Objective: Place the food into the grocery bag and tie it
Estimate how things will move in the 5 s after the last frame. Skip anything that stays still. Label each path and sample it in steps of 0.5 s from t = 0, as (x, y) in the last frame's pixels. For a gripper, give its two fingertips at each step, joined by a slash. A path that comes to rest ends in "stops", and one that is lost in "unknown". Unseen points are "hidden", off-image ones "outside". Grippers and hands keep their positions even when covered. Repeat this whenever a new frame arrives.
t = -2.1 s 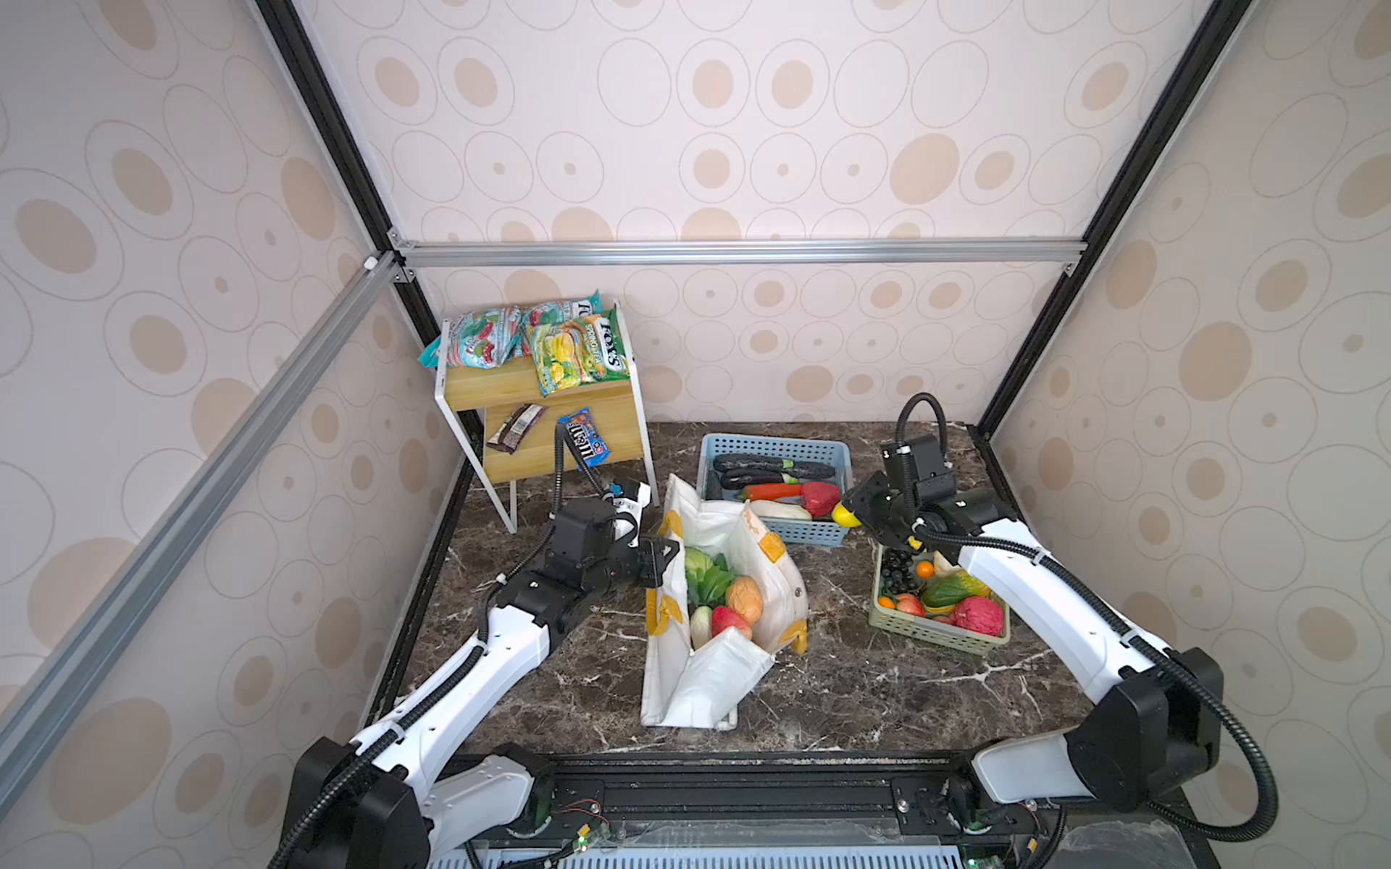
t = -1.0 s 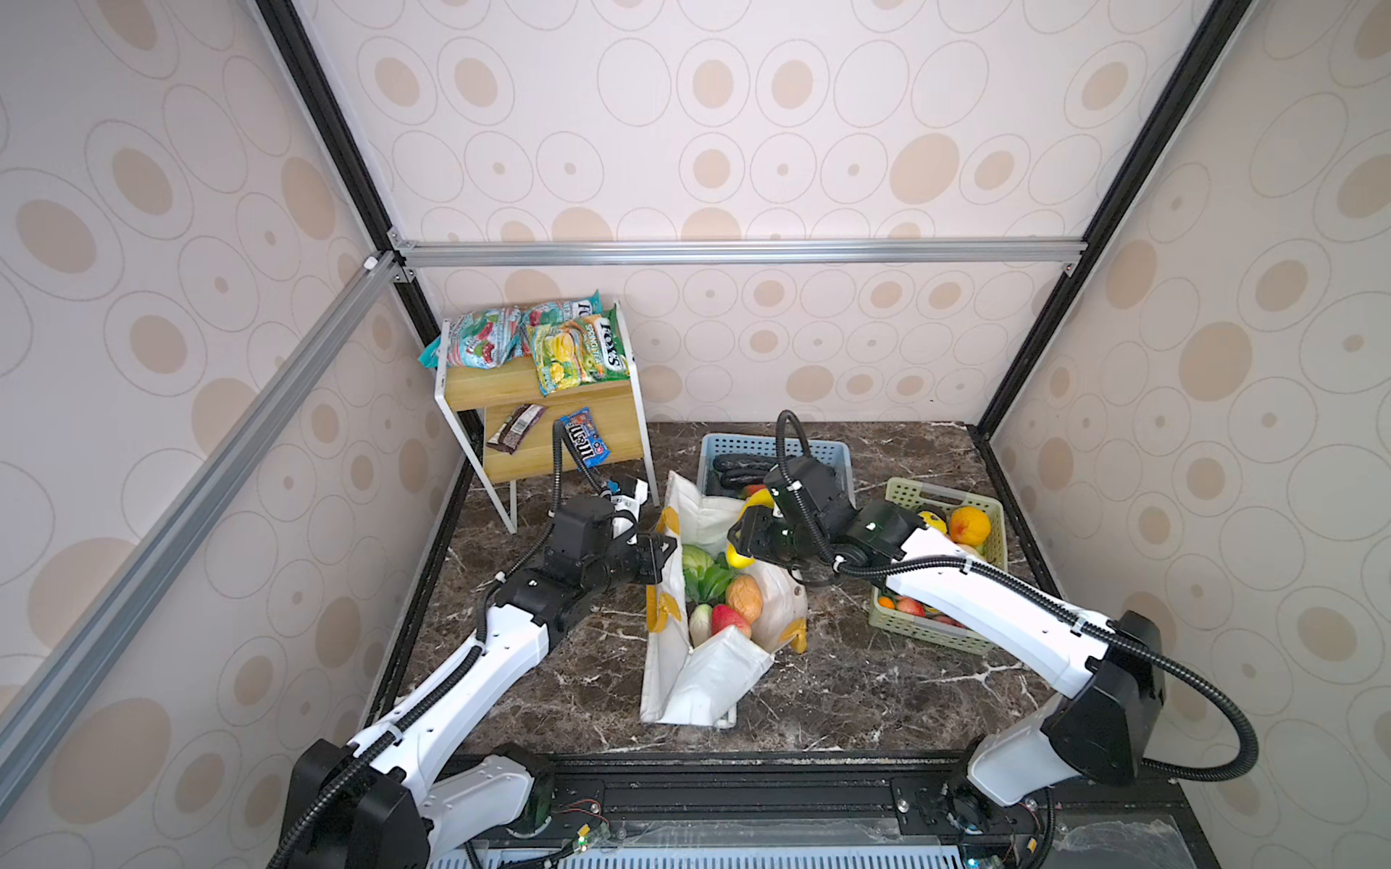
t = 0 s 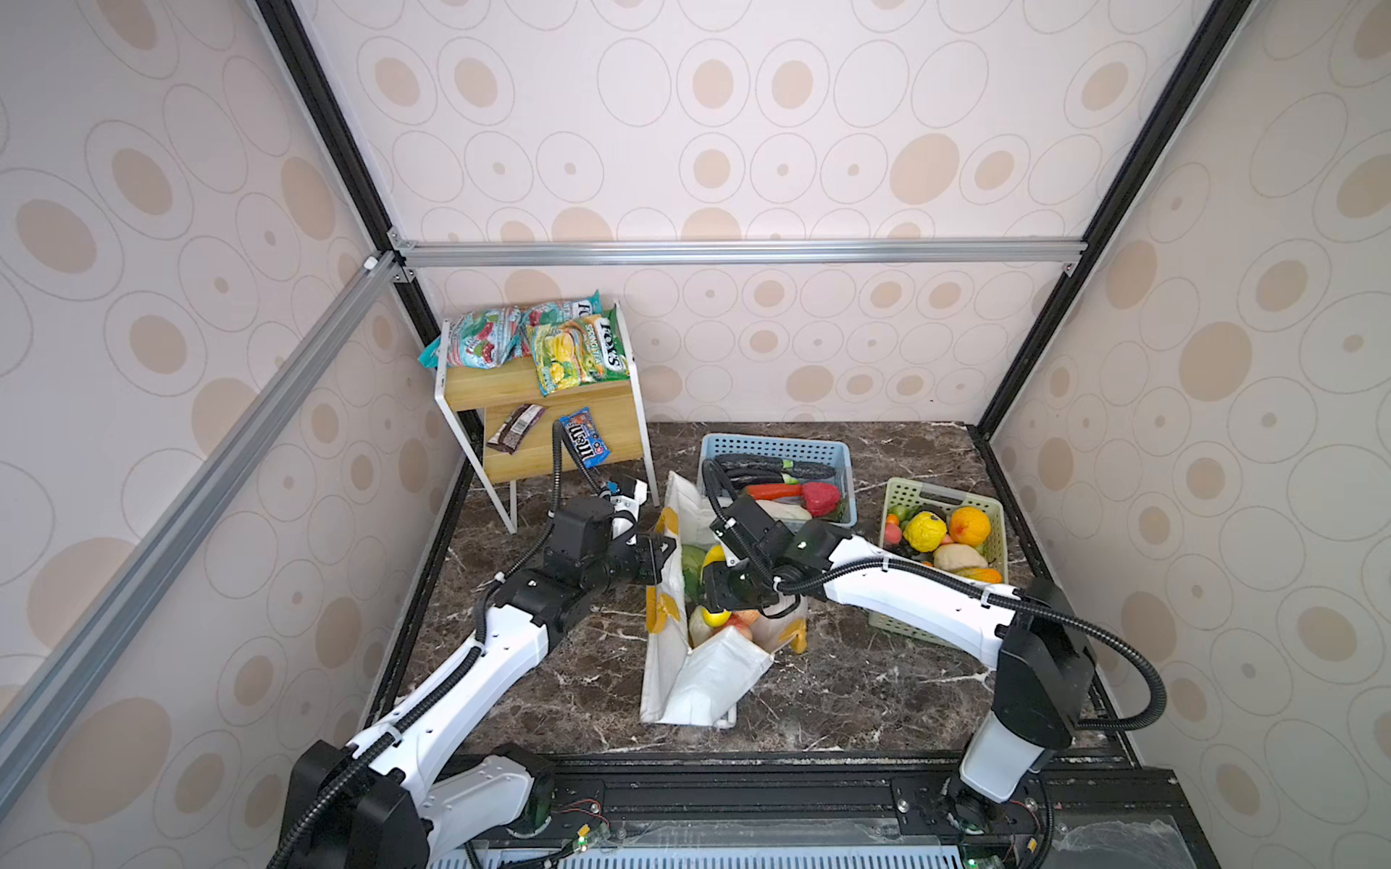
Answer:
right gripper: (702, 584)/(722, 604) (695, 592)/(719, 611) (691, 596)/(719, 614) (691, 597)/(727, 612) (700, 575)/(732, 590) (752, 537)/(775, 552) (849, 540)/(873, 556) (895, 565)/(923, 580) (894, 577)/(926, 591) stops

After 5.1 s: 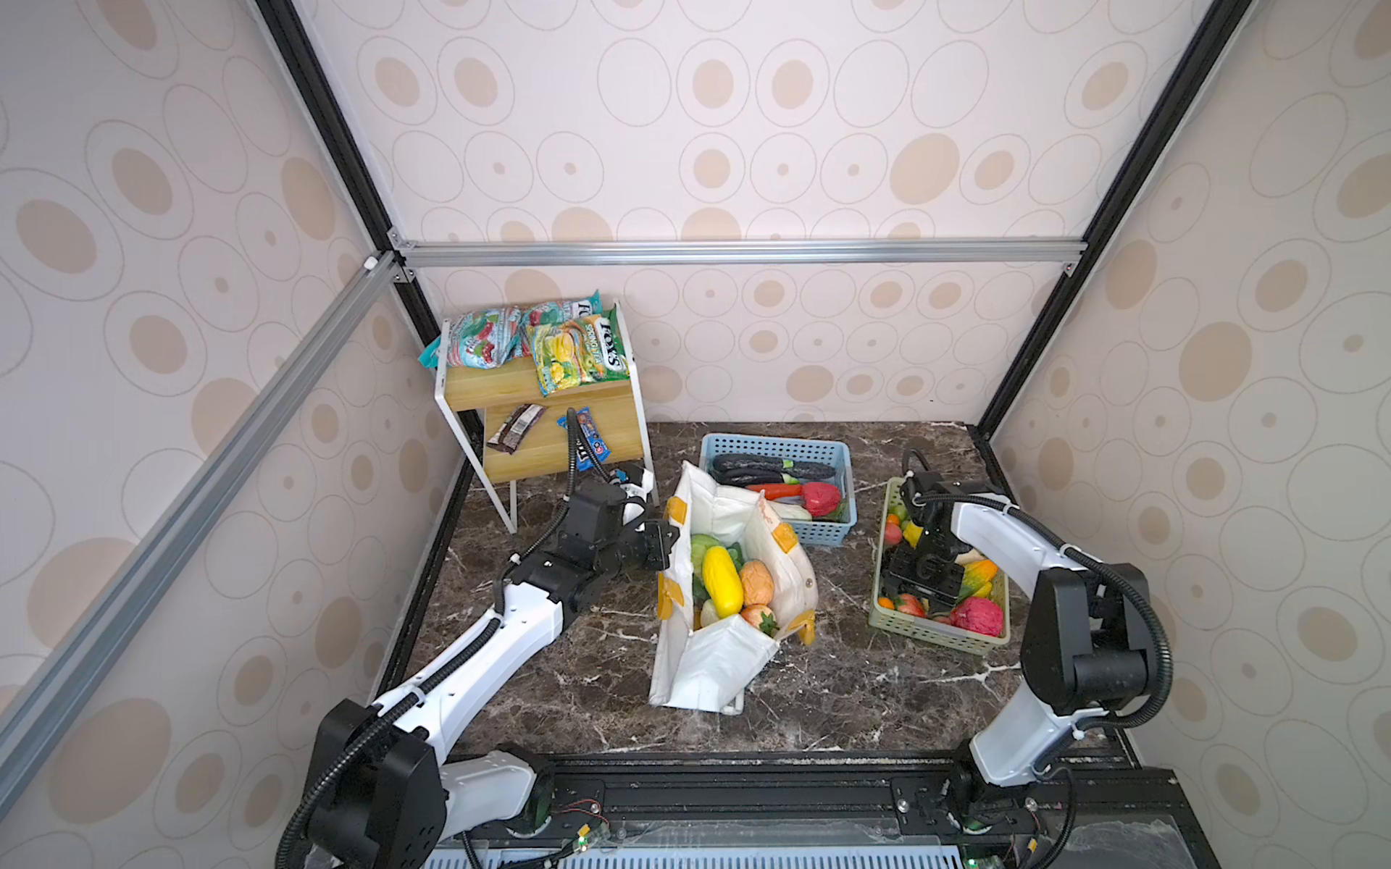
right gripper: (889, 584)/(924, 604) (887, 582)/(924, 606) (880, 576)/(915, 604) (878, 565)/(911, 593) (879, 563)/(909, 584) (881, 561)/(908, 576) (882, 558)/(906, 567) (883, 558)/(906, 567) (884, 556)/(908, 565) (890, 554)/(912, 563) (898, 536)/(918, 545)

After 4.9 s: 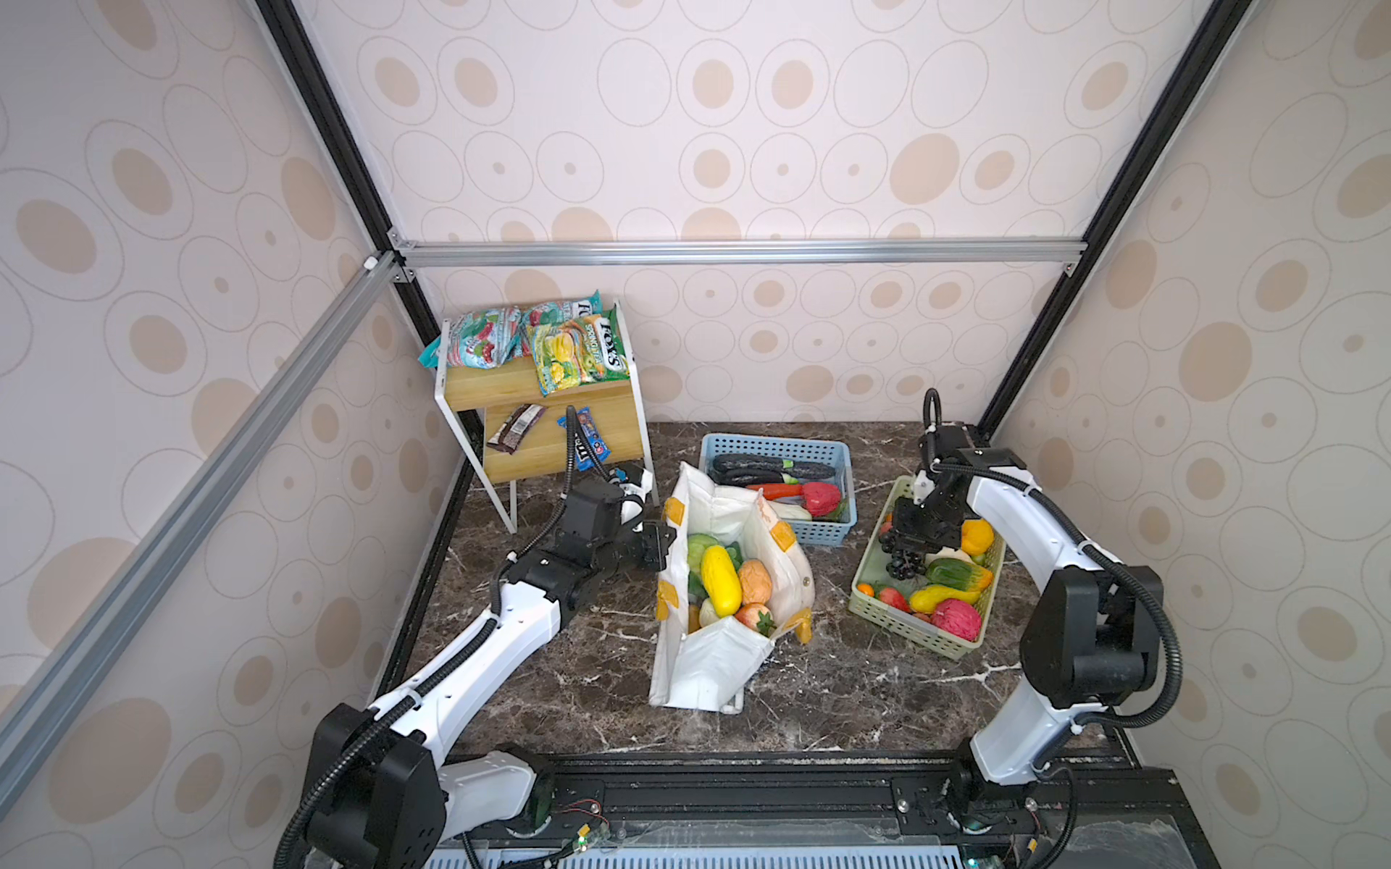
bunch of dark grapes: (904, 556) (904, 535) (893, 504) (825, 498) (757, 534) (724, 564) (726, 587) (730, 594) (718, 605) stops
right gripper: (898, 539)/(917, 547) (902, 515)/(919, 526) (898, 485)/(913, 496) (832, 479)/(846, 492) (761, 516)/(776, 529) (726, 547)/(743, 558) (719, 572)/(739, 580) (718, 571)/(747, 578) (755, 532)/(777, 540) (775, 531)/(791, 546) (788, 544)/(799, 568)

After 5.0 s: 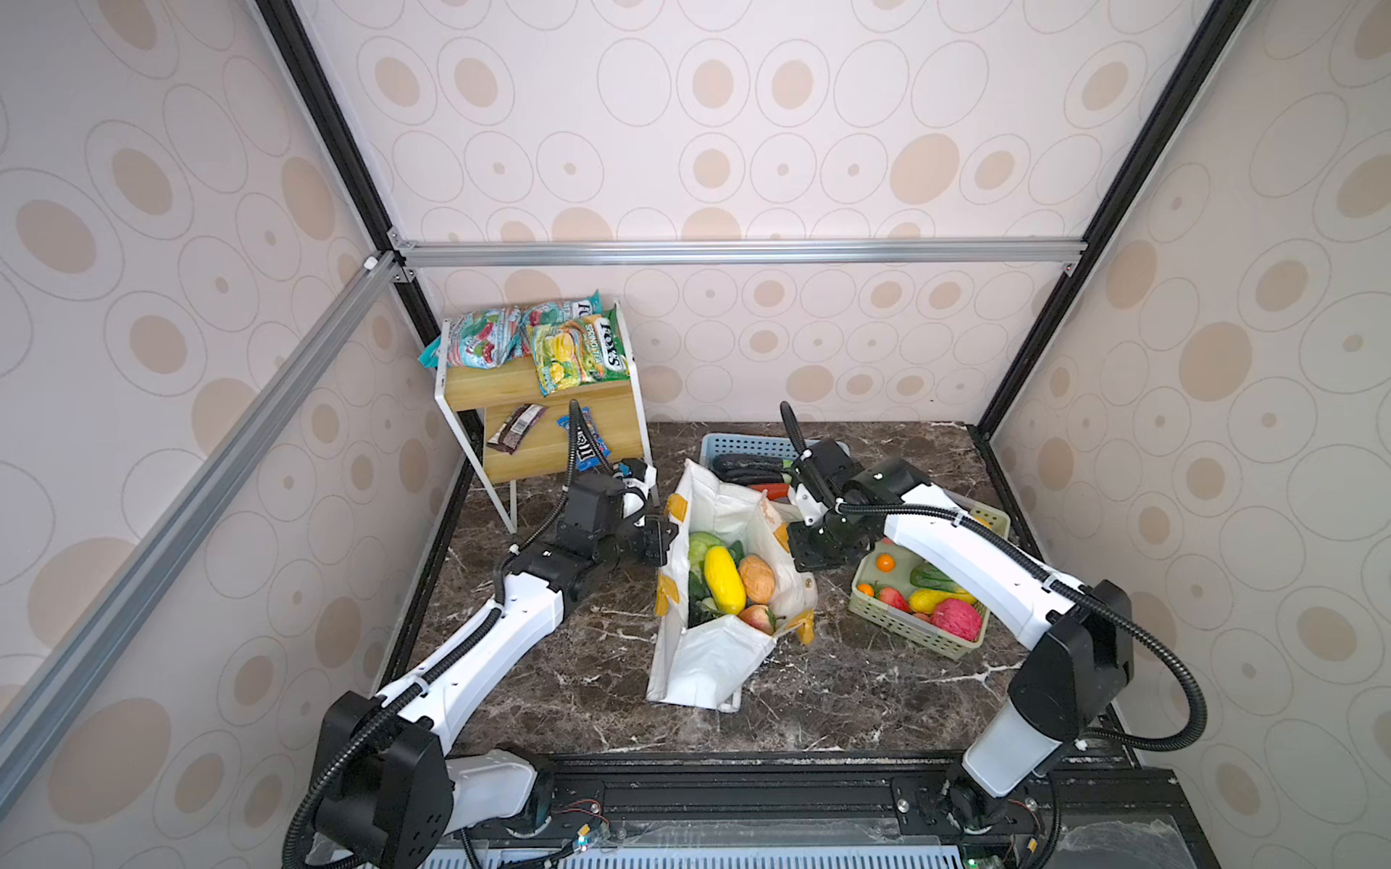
right gripper: (789, 545)/(800, 569) (795, 537)/(802, 553) (796, 528)/(800, 540) (785, 526)/(804, 537) (831, 493)/(851, 508) (895, 521)/(919, 538) (889, 542)/(915, 558) (879, 549)/(905, 566) (874, 555)/(899, 570) stops

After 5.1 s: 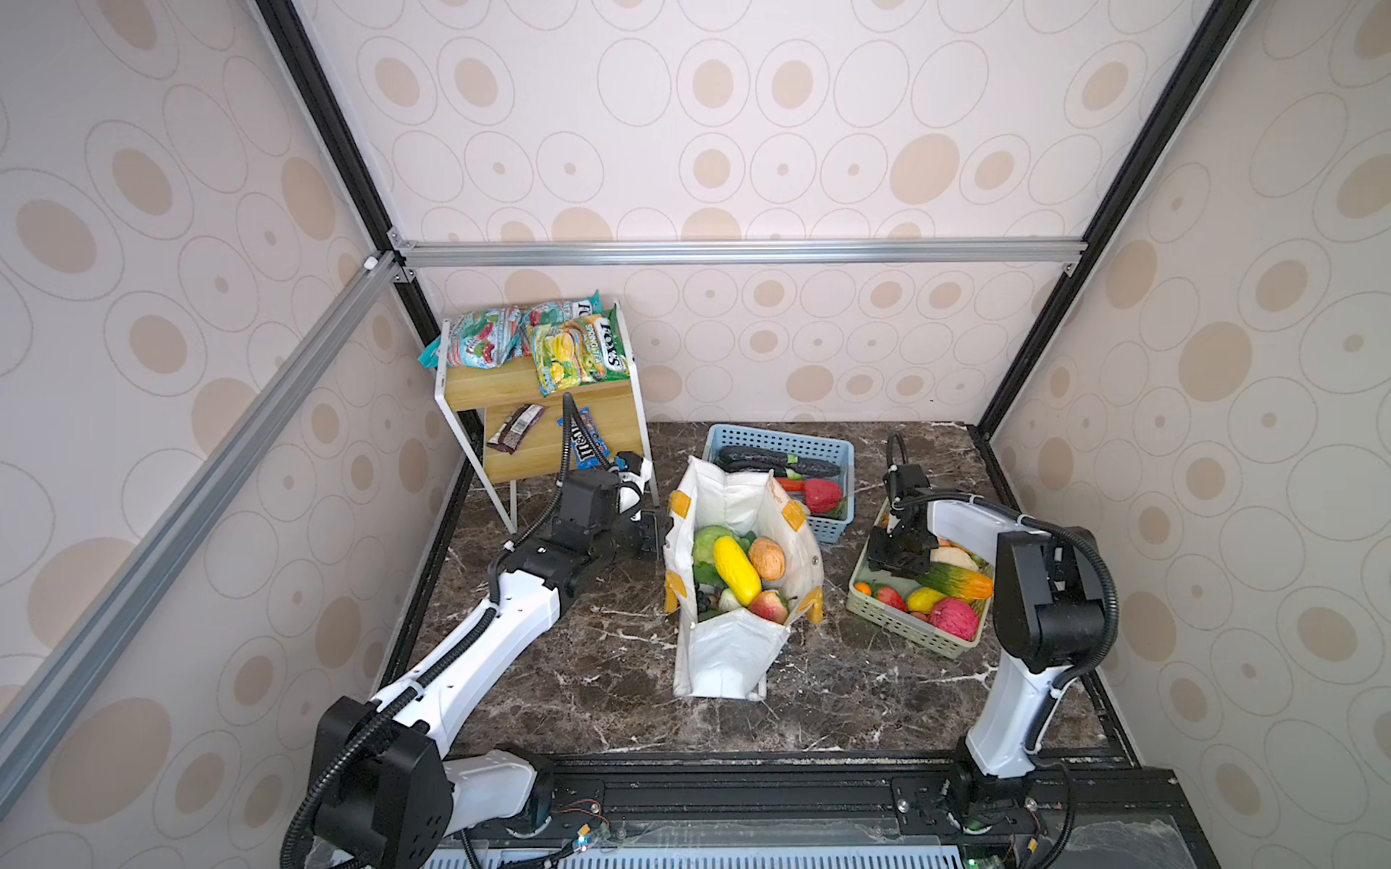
green and orange papaya: (954, 580) (952, 580) (915, 571) (902, 565) stops
right gripper: (869, 563)/(889, 574) (872, 556)/(889, 567) (880, 539)/(898, 552) (885, 517)/(900, 530) (850, 504)/(865, 517) (808, 508)/(823, 522) (763, 516)/(778, 531) (730, 532)/(745, 545) (711, 545)/(728, 558) (704, 545)/(722, 558) (694, 559)/(712, 572)

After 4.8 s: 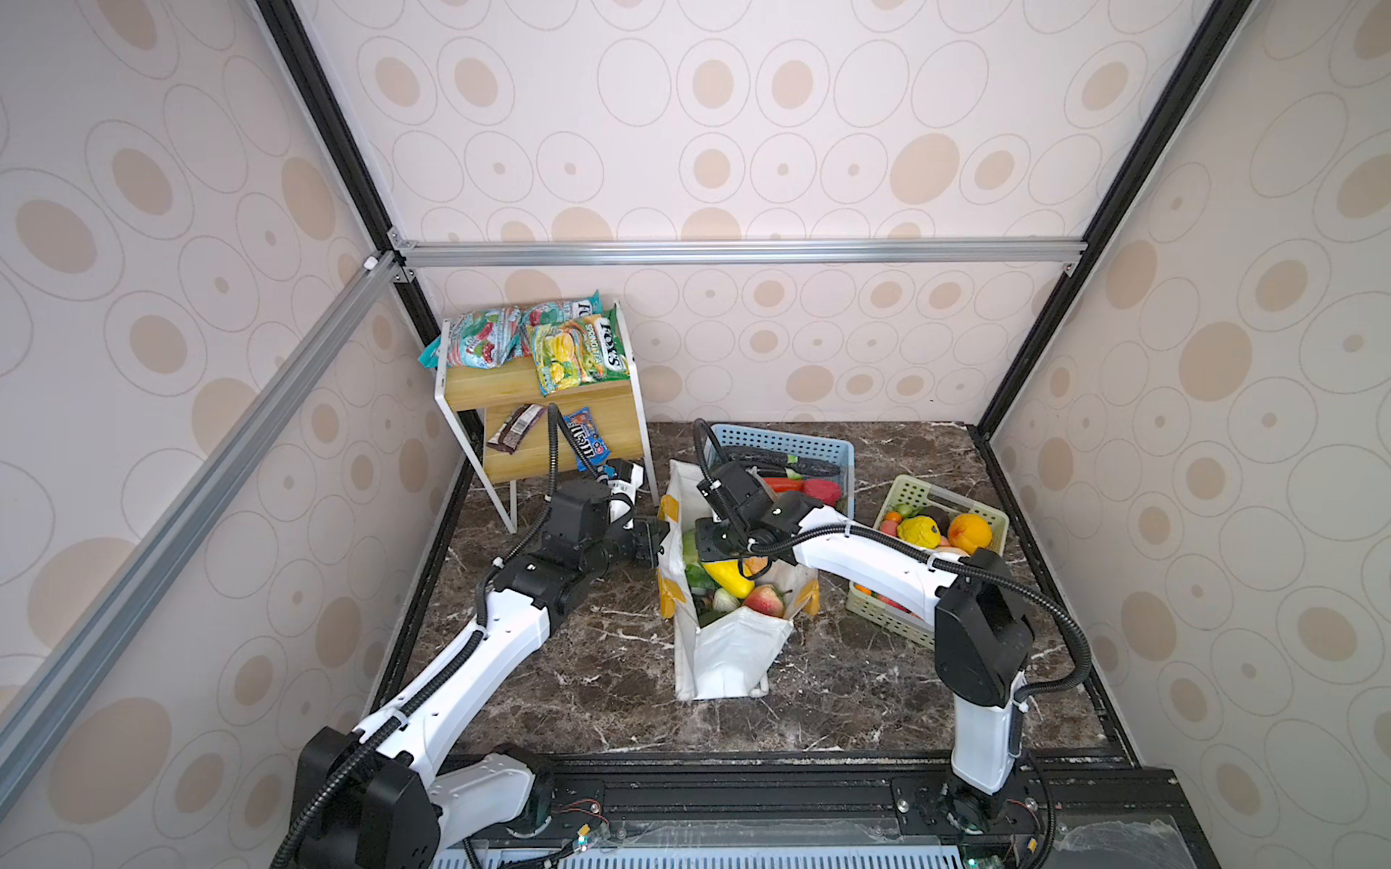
yellow mango: (728, 571) (735, 582) (742, 584) (748, 583) (751, 581) (752, 583) (751, 583) (749, 582) (748, 582) (756, 578) (763, 574)
left gripper: (667, 526)/(667, 534) (668, 526)/(668, 534) (672, 524)/(672, 532) (672, 524)/(672, 532) (668, 525)/(668, 534) (667, 523)/(667, 531) (669, 520)/(669, 529) (670, 518)/(670, 527) (671, 517)/(671, 526) (674, 509)/(673, 526) (659, 490)/(658, 516)
right gripper: (698, 550)/(715, 563) (691, 571)/(708, 584) (689, 589)/(706, 602) (684, 587)/(701, 602) (673, 579)/(698, 600) (679, 579)/(704, 600) (720, 550)/(738, 571) (756, 540)/(768, 560) (784, 544)/(793, 562) (794, 538)/(802, 554) (798, 533)/(804, 546)

